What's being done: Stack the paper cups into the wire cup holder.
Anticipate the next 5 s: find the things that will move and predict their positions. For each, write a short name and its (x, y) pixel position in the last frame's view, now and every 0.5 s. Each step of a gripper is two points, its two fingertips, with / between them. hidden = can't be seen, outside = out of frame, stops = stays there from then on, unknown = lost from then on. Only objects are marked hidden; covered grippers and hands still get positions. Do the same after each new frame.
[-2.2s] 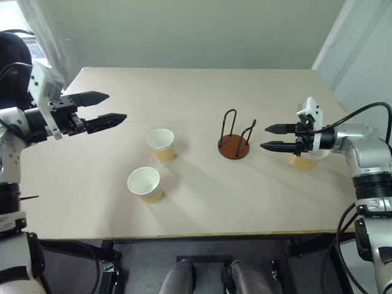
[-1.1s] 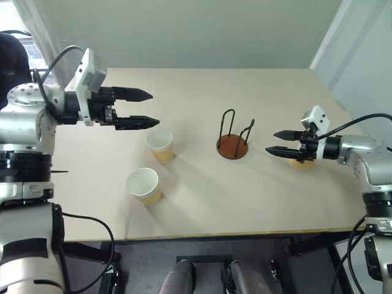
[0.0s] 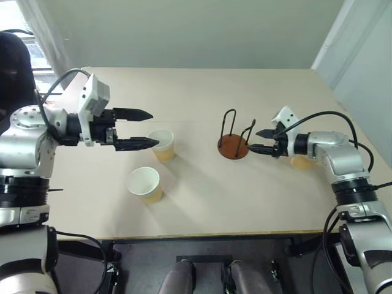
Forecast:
wire cup holder with wooden base: (235, 137) (235, 137) (235, 137) (236, 137) (234, 138) (227, 150) (223, 163) (222, 163) (222, 162) stops
left gripper: (154, 117)/(160, 142) (153, 117)/(159, 142) (152, 116)/(158, 141) (149, 115)/(156, 140) (148, 114)/(154, 138) (148, 112)/(154, 137) (148, 112)/(154, 137) (150, 121)/(154, 146) (155, 134)/(154, 160) (155, 137)/(155, 164) (157, 139)/(157, 165)
right gripper: (255, 134)/(246, 147) (248, 132)/(239, 146) (241, 135)/(234, 146) (238, 142)/(234, 146) (238, 143)/(236, 146) (234, 154)/(233, 156) (230, 166)/(230, 169) (230, 165)/(229, 169) (230, 164)/(229, 168) (230, 160)/(231, 169) (235, 151)/(238, 170)

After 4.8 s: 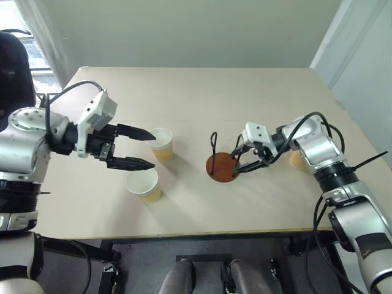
yellow and white paper cup: (308, 154) (308, 154) (308, 154) (308, 154) (308, 154) (308, 154) (308, 154) (308, 154) (299, 143) (275, 126) (243, 111)
left gripper: (156, 139)/(156, 165) (159, 138)/(158, 165) (162, 136)/(161, 163) (163, 136)/(163, 163) (173, 133)/(172, 160) (181, 134)/(179, 160) (181, 135)/(179, 161) (178, 136)/(176, 163) (175, 135)/(173, 162) (170, 134)/(168, 159) (173, 132)/(171, 158)
right gripper: (230, 154)/(233, 172) (243, 146)/(246, 167) (236, 141)/(238, 162) (240, 139)/(242, 161) (265, 129)/(265, 151) (295, 136)/(296, 158) (307, 140)/(309, 162) (309, 144)/(312, 163) (303, 146)/(302, 151) (283, 130)/(281, 137) (252, 115)/(249, 124)

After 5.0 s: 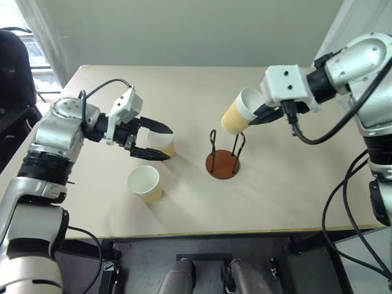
yellow and white paper cup: (243, 111) (233, 120) (235, 124) (233, 131) (224, 150) (225, 150) stops
left gripper: (173, 132)/(171, 158) (175, 133)/(172, 158) (173, 135)/(170, 161) (172, 135)/(170, 161) (169, 135)/(167, 161) (157, 130)/(156, 156) (145, 125)/(142, 152) (142, 126)/(136, 152) (151, 123)/(143, 149) (157, 129)/(147, 154) (156, 135)/(146, 159)
right gripper: (252, 115)/(249, 124) (242, 123)/(239, 133) (244, 127)/(240, 136) (244, 131)/(242, 139) (241, 130)/(243, 137) (242, 109)/(242, 125) (245, 95)/(242, 114) (248, 103)/(247, 122) (254, 108)/(252, 127) (255, 109)/(254, 127) (255, 110)/(255, 129)

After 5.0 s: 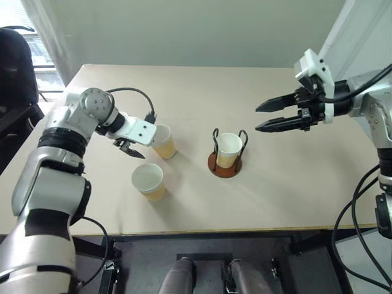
yellow and white paper cup: (161, 142) (164, 128) (167, 115) (177, 99) (196, 103) (216, 108) (230, 108) (232, 113) (232, 118) (234, 131) (236, 146)
left gripper: (156, 135)/(146, 159) (159, 127)/(152, 143) (162, 119)/(159, 127) (173, 107)/(171, 110) (191, 111)/(189, 114) (209, 114)/(207, 117) (222, 115)/(221, 118) (224, 119)/(222, 123) (224, 124)/(221, 127) (230, 117)/(220, 131) (238, 108)/(217, 135)
right gripper: (255, 110)/(255, 129) (263, 116)/(264, 135) (271, 123)/(273, 141) (276, 128)/(279, 146) (280, 132)/(282, 150) (283, 137)/(286, 154) (284, 141)/(287, 158) stops

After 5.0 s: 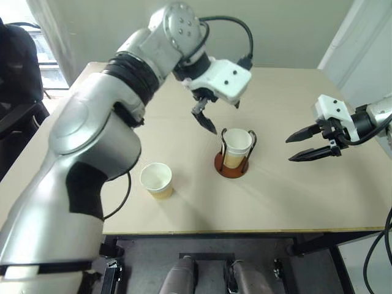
yellow and white paper cup: (156, 180) (156, 180) (154, 181) (154, 181) (154, 181) (151, 183) (169, 154) (192, 117) (215, 93) (224, 102) (232, 111)
left gripper: (238, 108)/(217, 135) (170, 126)/(151, 153) (151, 159)/(123, 184) (152, 174)/(123, 196) (151, 180)/(122, 202) (140, 186)/(136, 189) (159, 156)/(156, 159) (183, 121)/(180, 124) (207, 97)/(205, 100) (215, 106)/(213, 109) (222, 114)/(220, 117)
right gripper: (285, 142)/(288, 159) (276, 143)/(281, 162) (272, 142)/(277, 162) (271, 142)/(277, 160) (266, 140)/(273, 160) (268, 124)/(274, 144) (278, 120)/(282, 139) (290, 117)/(292, 136) (300, 115)/(301, 133) (300, 109)/(301, 128) (300, 103)/(301, 123)

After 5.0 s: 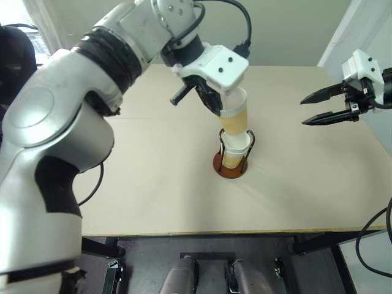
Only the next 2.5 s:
wire cup holder with wooden base: (232, 156) (232, 156) (232, 156) (232, 156) (226, 156) (223, 152)
yellow and white paper cup: (233, 151) (233, 151) (233, 151) (233, 151) (229, 151) (225, 148)
yellow and white paper cup: (234, 147) (234, 147) (234, 147) (234, 147) (229, 147) (226, 144)
yellow and white paper cup: (232, 111) (232, 118) (233, 127) (235, 139) (231, 142) (227, 140)
left gripper: (222, 113)/(220, 116) (222, 117)/(218, 122) (222, 120)/(214, 130) (228, 94)/(216, 121) (141, 98)/(152, 119) (92, 91)/(114, 102)
right gripper: (300, 103)/(301, 123) (301, 103)/(303, 123) (303, 103)/(305, 123) (302, 106)/(304, 126) (309, 98)/(304, 114) (298, 95)/(289, 109)

